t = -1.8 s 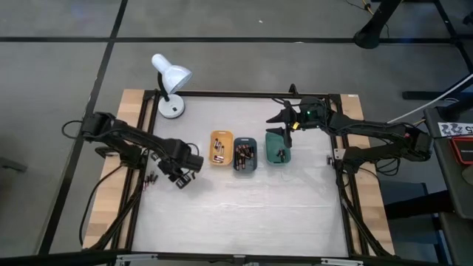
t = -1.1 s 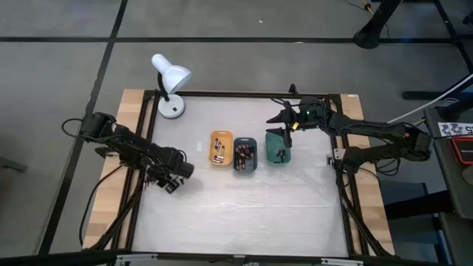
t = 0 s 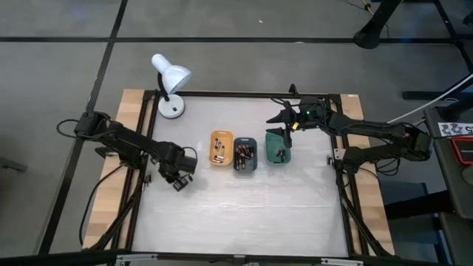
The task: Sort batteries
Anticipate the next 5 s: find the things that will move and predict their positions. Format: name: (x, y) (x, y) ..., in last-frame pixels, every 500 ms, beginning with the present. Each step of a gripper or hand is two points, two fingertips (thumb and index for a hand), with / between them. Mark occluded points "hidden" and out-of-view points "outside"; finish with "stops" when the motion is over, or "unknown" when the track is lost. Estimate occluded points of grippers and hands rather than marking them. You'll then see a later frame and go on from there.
robot's left gripper: (170, 179)/(171, 180) (216, 164)/(217, 165) (248, 142)/(249, 143) (275, 145)/(276, 146) (276, 143)/(277, 148) (267, 140)/(267, 147) (207, 149)/(210, 155) (159, 175)/(166, 178) (153, 179)/(159, 181) (159, 182)/(165, 184) (148, 182)/(155, 182)
robot's right gripper: (266, 130)/(267, 122) (266, 130)/(267, 122) (268, 117)/(271, 110) (282, 106)/(287, 100) (281, 107)/(286, 101) (279, 108)/(284, 102) (278, 109)/(282, 103) stops

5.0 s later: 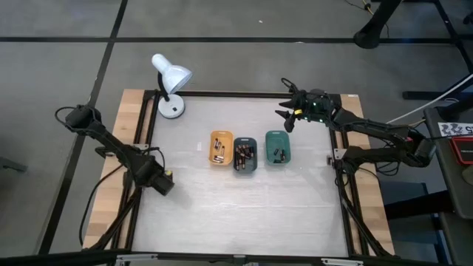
robot's left gripper: (148, 182)/(155, 182) (151, 177)/(158, 176) (149, 179)/(155, 178) (150, 178)/(157, 177) (155, 178)/(158, 177) (162, 177)/(164, 178) (185, 164)/(187, 165) (212, 152)/(213, 153) (217, 145)/(218, 146) (241, 147)/(242, 148) (248, 149)/(250, 151)

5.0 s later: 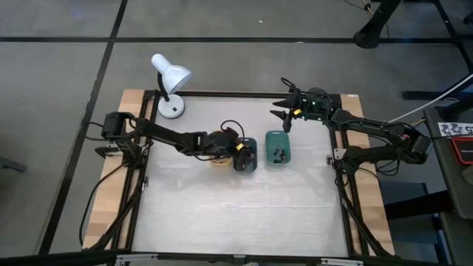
robot's left gripper: (248, 149)/(250, 151) (242, 145)/(245, 148) (208, 159)/(211, 161) (182, 168)/(186, 170) (168, 182)/(172, 183) (149, 184)/(154, 185) (144, 187)/(148, 187) (145, 183)/(150, 183) (150, 183)/(152, 183) (155, 184)/(156, 184) (185, 183)/(186, 183)

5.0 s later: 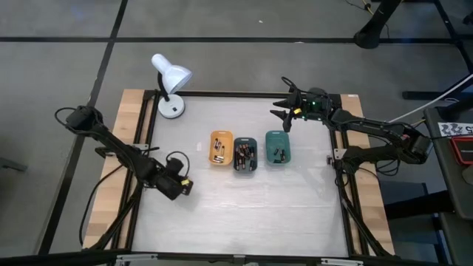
black and red battery: hidden (219, 157) (237, 155) (268, 151) (281, 150) (280, 144) (279, 141) stops
hand on the left: outside outside outside outside (18, 202)/(21, 208) (16, 136)/(20, 140) (44, 79)/(51, 81) (30, 26)/(38, 28) outside outside outside
robot's left gripper: (185, 183)/(186, 183) (210, 171)/(211, 172) (239, 150)/(240, 150) (272, 144)/(273, 145) (277, 149)/(277, 150) (277, 145)/(278, 152) (249, 133)/(251, 140) (196, 150)/(199, 157) (159, 173)/(161, 180) (145, 183)/(145, 190) (142, 183)/(142, 190)
robot's right gripper: (270, 110)/(273, 104) (271, 110)/(273, 104) (271, 109)/(274, 102) (278, 101)/(283, 96) (280, 99)/(285, 94) (280, 99)/(285, 93) (279, 98)/(284, 91) (276, 100)/(281, 94) stops

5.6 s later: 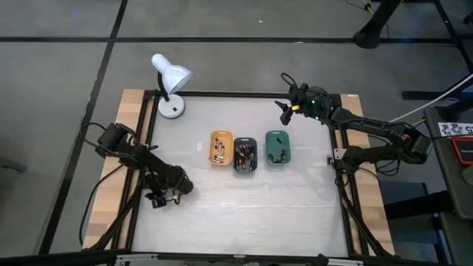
silver battery: hidden (157, 199) (152, 199) hidden hidden hidden hidden hidden hidden hidden (228, 154)
robot's left gripper: (145, 189)/(146, 196) (147, 188)/(152, 193) (149, 194)/(156, 195) (144, 200)/(151, 202) (147, 200)/(152, 202) (153, 196)/(154, 197) (187, 166)/(188, 167) (220, 139)/(221, 140) (226, 142)/(227, 142) (222, 143)/(224, 146) (224, 134)/(227, 140)
robot's right gripper: (275, 101)/(280, 95) (275, 101)/(280, 95) (275, 102)/(279, 95) (274, 102)/(279, 96) (274, 102)/(279, 96) (274, 102)/(279, 96) (274, 101)/(278, 95) (274, 104)/(278, 98) (287, 110)/(292, 104) (288, 113)/(293, 109) (293, 115)/(298, 110)

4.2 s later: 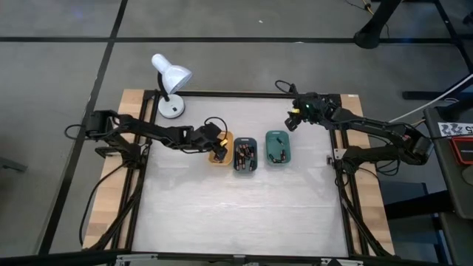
robot's right gripper: (289, 112)/(294, 108) (286, 115)/(292, 110) (302, 124)/(307, 119) (314, 130)/(319, 124) (314, 115)/(321, 112) (310, 108)/(317, 107) (313, 106)/(319, 104) (314, 108)/(320, 105) (318, 112)/(322, 101) (323, 117)/(326, 104) (320, 120)/(323, 108)

